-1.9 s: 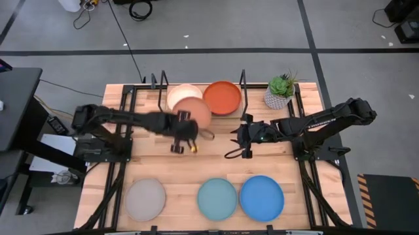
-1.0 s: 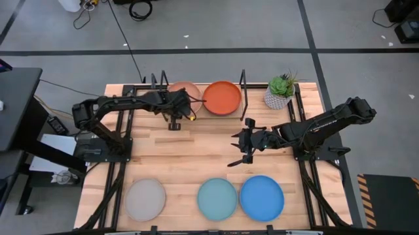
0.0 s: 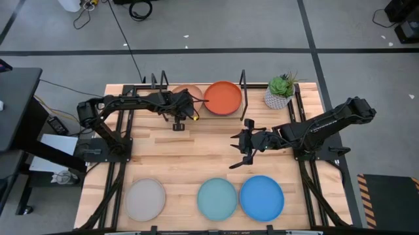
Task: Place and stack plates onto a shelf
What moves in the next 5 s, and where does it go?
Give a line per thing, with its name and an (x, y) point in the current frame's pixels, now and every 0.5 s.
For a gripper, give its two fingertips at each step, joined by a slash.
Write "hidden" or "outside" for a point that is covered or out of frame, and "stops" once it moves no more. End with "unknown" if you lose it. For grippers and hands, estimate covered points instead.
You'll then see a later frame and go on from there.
robot's left gripper: (186, 114)/(186, 115) (186, 112)/(186, 116) (192, 111)/(192, 115) (201, 97)/(202, 101) (200, 97)/(201, 101) (202, 97)/(204, 100) (200, 99)/(201, 103) (200, 125)/(200, 129) (186, 155)/(187, 158) (173, 181)/(175, 185) (162, 195)/(165, 198)
robot's right gripper: (231, 145)/(231, 138) (231, 145)/(231, 139) (230, 145)/(231, 139) (230, 145)/(230, 139) (230, 145)/(230, 139) (230, 145)/(230, 139) (230, 146)/(230, 139) (231, 146)/(231, 139) (231, 146)/(231, 139) (226, 138)/(226, 132) (222, 127)/(222, 120)

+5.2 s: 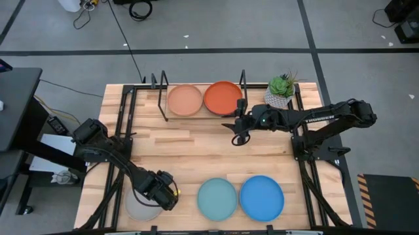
grey plate: (145, 199) (149, 200) (151, 200) (151, 200) (151, 200) (151, 200) (151, 200) (150, 198) (152, 186) (169, 154) (184, 129)
robot's left gripper: (161, 196)/(164, 199) (164, 198)/(168, 200) (164, 198)/(168, 200) (149, 186)/(151, 190) (175, 197)/(177, 200) (174, 197)/(177, 200) (170, 197)/(176, 203) (166, 201)/(170, 204) (159, 203)/(159, 204) (162, 167)/(162, 167) (173, 145)/(173, 145)
robot's right gripper: (222, 124)/(221, 118) (222, 124)/(222, 117) (222, 124)/(222, 117) (221, 125)/(221, 118) (221, 126)/(221, 119) (220, 124)/(220, 117) (220, 125)/(220, 118) (220, 125)/(220, 118) (220, 125)/(220, 118) (225, 136)/(225, 130) (226, 144)/(226, 138)

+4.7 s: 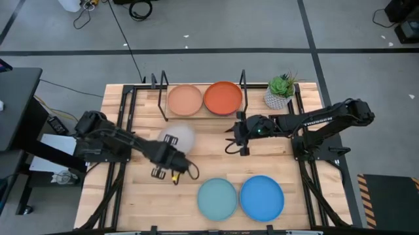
grey plate: (177, 140) (189, 122) (189, 107) (186, 96) (186, 97) stops
teal plate: (217, 199) (217, 199) (217, 199) (217, 199) (217, 199) (217, 199) (218, 199) (219, 199) (220, 199) (217, 189) (197, 129)
robot's left gripper: (167, 156)/(167, 156) (178, 139)/(178, 139) (180, 123)/(180, 123) (178, 113)/(178, 113) (178, 110)/(177, 114) (198, 146)/(196, 150) (198, 177)/(194, 180) (200, 194)/(196, 195) (203, 197)/(199, 199) (200, 198)/(200, 198) (192, 148)/(192, 148)
robot's right gripper: (225, 139)/(225, 133) (227, 146)/(227, 139) (229, 149)/(229, 142) (230, 149)/(231, 142) (230, 149)/(231, 143) (233, 151)/(233, 145) (235, 149)/(235, 142) stops

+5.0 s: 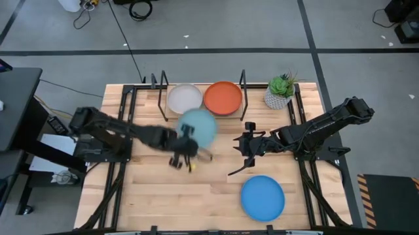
teal plate: (197, 129) (193, 118) (190, 107) (187, 99) (186, 98) stops
robot's left gripper: (192, 148)/(192, 148) (187, 112)/(187, 112) (190, 113)/(190, 113) (188, 111)/(189, 115) (182, 110)/(183, 115) (191, 114)/(191, 118) (207, 147)/(206, 152) (215, 150)/(214, 154) (208, 148)/(207, 152) (206, 149)/(205, 153) (207, 135)/(207, 139)
robot's right gripper: (233, 147)/(234, 141) (234, 151)/(234, 144) (234, 154)/(235, 148) (234, 154)/(235, 148) (234, 153)/(234, 147) (235, 155)/(235, 148) (239, 162)/(239, 156) (251, 176)/(250, 170) (252, 176)/(250, 170) (253, 186)/(253, 180) (245, 208)/(244, 202)

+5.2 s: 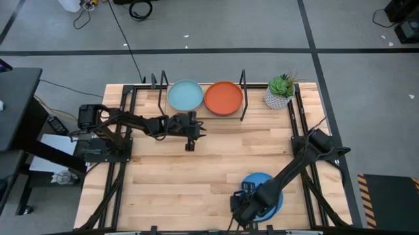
blue plate: (261, 195) (261, 195) (260, 190) (248, 176) (229, 148) (225, 116) (223, 97) stops
robot's left gripper: (207, 131)/(206, 135) (205, 130)/(205, 134) (203, 134)/(203, 138) (196, 135)/(195, 139) (188, 141)/(187, 144) (183, 137)/(184, 141) (183, 137)/(183, 141) (183, 136)/(183, 139) (181, 131)/(181, 135) (169, 117)/(170, 120) (157, 112)/(158, 116)
robot's right gripper: (244, 213)/(243, 206) (250, 216)/(251, 208) (254, 214)/(255, 211) (251, 201)/(251, 201) (233, 167)/(233, 166) (227, 126)/(227, 126) (228, 116)/(228, 115) (228, 113)/(227, 109) (226, 118)/(225, 115) (230, 122)/(230, 118) (240, 123)/(240, 119)

